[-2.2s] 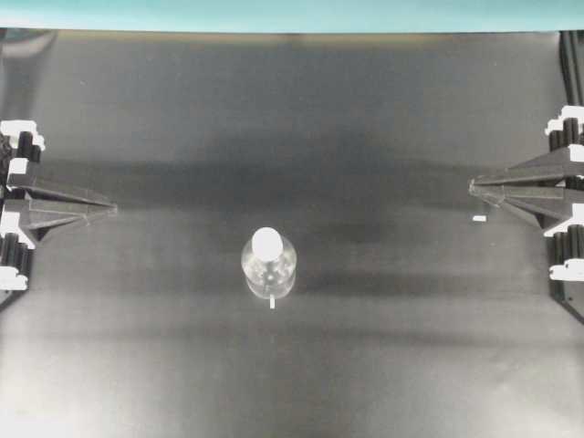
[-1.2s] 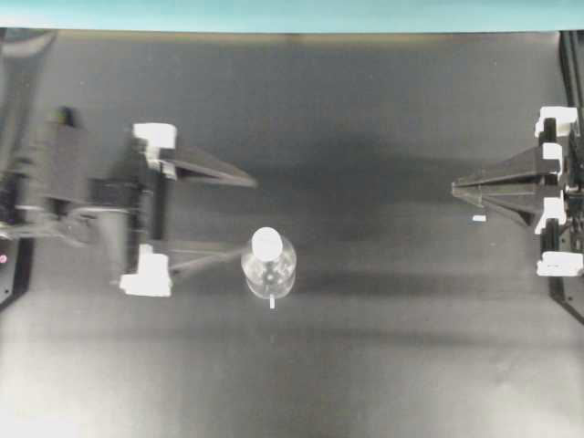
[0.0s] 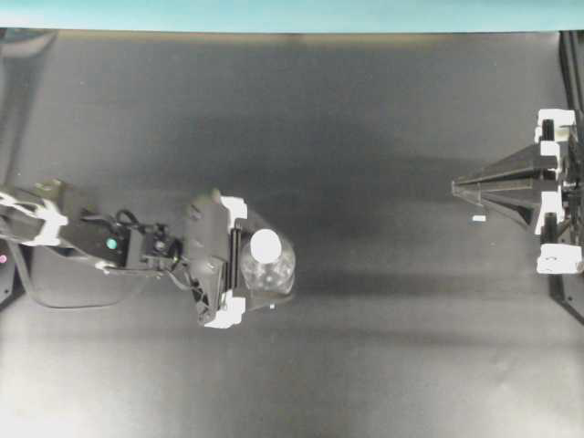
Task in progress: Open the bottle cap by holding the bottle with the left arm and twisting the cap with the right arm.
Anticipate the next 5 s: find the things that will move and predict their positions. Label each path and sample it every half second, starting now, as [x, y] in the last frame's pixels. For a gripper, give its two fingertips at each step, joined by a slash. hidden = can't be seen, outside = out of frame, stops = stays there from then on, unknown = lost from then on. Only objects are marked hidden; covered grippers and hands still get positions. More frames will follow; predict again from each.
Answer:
right gripper: [452, 185]/[452, 191] [452, 188]/[452, 194] [448, 208]/[449, 213] [344, 245]/[341, 253] [316, 239]/[304, 253] [288, 233]/[267, 253] [277, 232]/[263, 256] [270, 233]/[268, 260] [260, 237]/[275, 259] stops

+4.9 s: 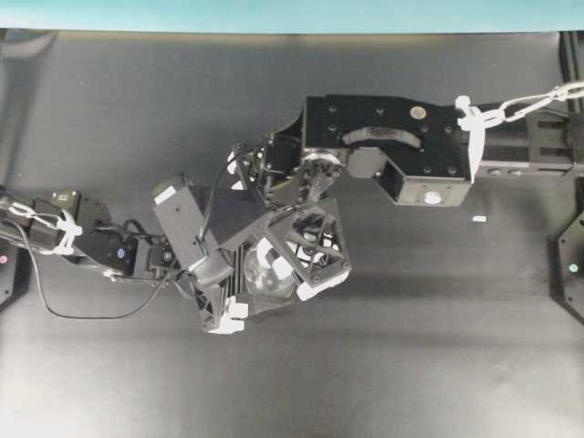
right gripper: [257, 238]/[276, 260] [268, 231]/[268, 262] [278, 224]/[260, 265] [281, 225]/[257, 264] [280, 232]/[257, 261] [278, 237]/[257, 259] [272, 237]/[261, 261] [261, 235]/[271, 264] [248, 235]/[283, 266] [243, 235]/[290, 271] [242, 235]/[292, 273]

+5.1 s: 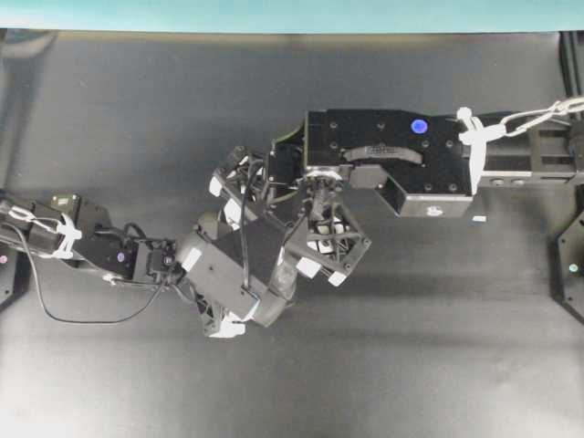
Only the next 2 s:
clear plastic bottle with white cap: [271, 272] [269, 272] [267, 272] [264, 263] [262, 254]
left gripper: [289, 256]/[295, 305] [289, 257]/[294, 307] [287, 258]/[291, 309] [281, 251]/[284, 302] [276, 243]/[278, 294]
right gripper: [242, 235]/[292, 273] [245, 225]/[282, 276] [293, 210]/[311, 269] [352, 203]/[356, 261] [379, 201]/[380, 259]

